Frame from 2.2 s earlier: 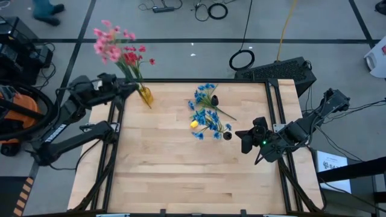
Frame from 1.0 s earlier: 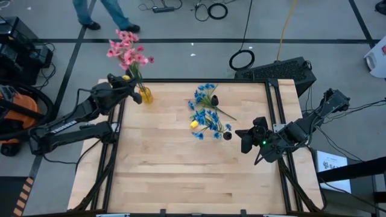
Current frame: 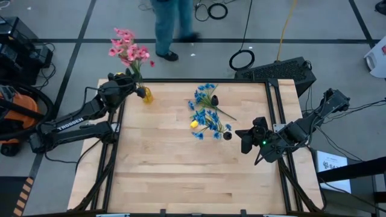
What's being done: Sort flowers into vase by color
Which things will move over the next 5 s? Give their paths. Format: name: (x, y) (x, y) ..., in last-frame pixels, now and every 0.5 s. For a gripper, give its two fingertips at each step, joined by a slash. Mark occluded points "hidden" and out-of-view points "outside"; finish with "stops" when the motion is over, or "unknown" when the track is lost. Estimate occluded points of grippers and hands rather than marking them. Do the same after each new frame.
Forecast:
pink flower bunch: (128, 57) (136, 59) (141, 63) (144, 66) (146, 69) (148, 72) stops
red flower bunch: (136, 64) (138, 66) (134, 67) (134, 69) stops
yellow tulip: (130, 83) (131, 83) (133, 82) (136, 83) (137, 85) (136, 86) (133, 88) (134, 90) stops
yellow glass vase: (146, 95) (148, 96) (148, 98) (150, 101) stops
robot's left gripper: (137, 73)/(137, 73) (142, 79)/(142, 79) (144, 84)/(144, 84) (149, 89)/(150, 89) (150, 93)/(151, 93) (148, 92)/(152, 94) (146, 96)/(149, 98) (148, 105)/(150, 108) (151, 110)/(152, 114) (156, 120)/(156, 124) (156, 120)/(156, 124)
robot's right gripper: (236, 132)/(236, 132) (236, 132)/(236, 132) (236, 131)/(236, 131) (236, 131)/(236, 131) (236, 131)/(236, 131) (236, 131)/(236, 131) (236, 131)/(236, 131) (237, 129)/(237, 129) (240, 112)/(240, 112) (234, 96)/(234, 96) (227, 88)/(227, 88)

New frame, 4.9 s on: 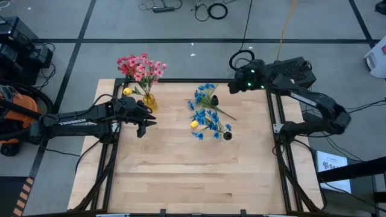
blue flower bunch: (207, 99) (207, 99) (207, 99) (207, 101) (207, 102) (206, 102) (209, 100) (222, 88) (242, 73) (247, 74) (245, 90)
robot's left gripper: (155, 119)/(156, 123) (157, 128)/(157, 132) (158, 132)/(159, 137) (159, 129)/(159, 133) (159, 128)/(160, 132) stops
robot's right gripper: (228, 86)/(228, 86) (223, 95)/(223, 95) (218, 101)/(220, 99) (216, 110)/(218, 106) (216, 106)/(218, 102) (212, 113)/(214, 109) (218, 110)/(218, 110) (227, 102)/(227, 101) (252, 92)/(252, 92) (245, 89)/(245, 89) (237, 106)/(237, 106)

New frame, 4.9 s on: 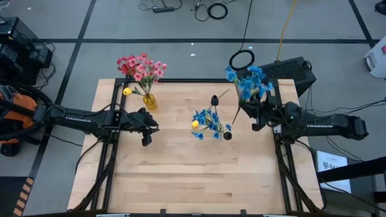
blue flower bunch: (247, 88) (234, 96) (220, 104) (215, 109) (217, 110) (216, 113) (216, 112) (220, 112) (225, 113) (226, 115) (223, 117)
robot's right gripper: (238, 103)/(238, 102) (229, 109)/(229, 109) (219, 113)/(219, 113) (217, 118)/(217, 118) (219, 121)/(219, 121) (219, 122)/(219, 122) (218, 124)/(218, 123) (221, 123)/(221, 119) (225, 125)/(225, 121) (229, 124)/(229, 120) (233, 123)/(234, 119)

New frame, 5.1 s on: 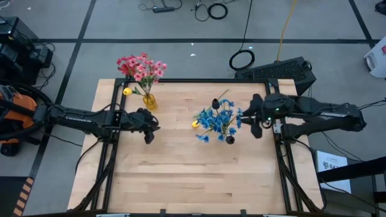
yellow tulip: (207, 111) (207, 111) (207, 111) (207, 111) (207, 111) (191, 117) (175, 123) (164, 129) (172, 133) (180, 137) (183, 138)
robot's left gripper: (158, 124)/(160, 128) (170, 122)/(172, 125) (179, 116)/(182, 118) (195, 108)/(198, 110) (202, 110)/(205, 112) (200, 118)/(202, 120) (179, 124)/(180, 124) (153, 134)/(153, 134) (156, 142)/(156, 142) (181, 133)/(179, 133) (183, 130)/(180, 132)
robot's right gripper: (237, 121)/(237, 117) (253, 109)/(256, 106) (256, 109)/(259, 106) (256, 109)/(259, 106) (256, 109)/(259, 106) (256, 109)/(259, 106) (256, 109)/(259, 106) (256, 108)/(258, 105) stops

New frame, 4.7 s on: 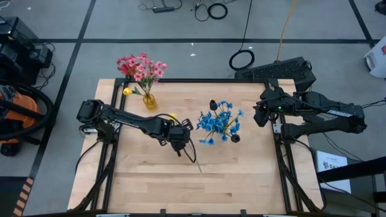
yellow tulip: (183, 138) (183, 138) (183, 138) (183, 138) (183, 138) (183, 138) (179, 135) (174, 130) (169, 126) (162, 105) (165, 97)
robot's left gripper: (183, 131)/(181, 132) (183, 129)/(180, 132) (178, 127)/(176, 134) (169, 131)/(173, 138) (172, 133)/(179, 133) (180, 141)/(187, 139) (179, 137)/(185, 135) (177, 138)/(178, 138) (168, 133)/(168, 133) (161, 103)/(161, 104) (167, 101)/(167, 101)
robot's right gripper: (253, 107)/(256, 104) (254, 107)/(256, 105) (261, 104)/(265, 102) (258, 109)/(262, 107) (254, 100)/(255, 99) stops

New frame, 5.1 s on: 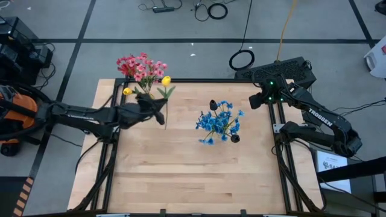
red flower bunch: (132, 72) (133, 72) (133, 71) (134, 71) (138, 69) (142, 66) (145, 65) stops
yellow tulip: (134, 93) (132, 90) (133, 90) (134, 89) (135, 87) (136, 85) stops
yellow glass vase: (150, 102) (150, 102) (150, 102) (150, 101) (151, 99) (152, 97) (153, 96) stops
yellow tulip: (166, 96) (137, 86) (137, 81) (137, 77) (136, 76) (135, 75) (135, 75) (138, 75) (141, 75) (144, 77) (145, 81)
robot's left gripper: (167, 99)/(167, 99) (144, 89)/(144, 89) (139, 82)/(139, 82) (141, 77)/(141, 77) (140, 78)/(140, 78) (137, 75)/(137, 75) (137, 75)/(137, 75) (140, 75)/(140, 75) (140, 72)/(140, 72) (145, 74)/(145, 74) (147, 82)/(147, 82)

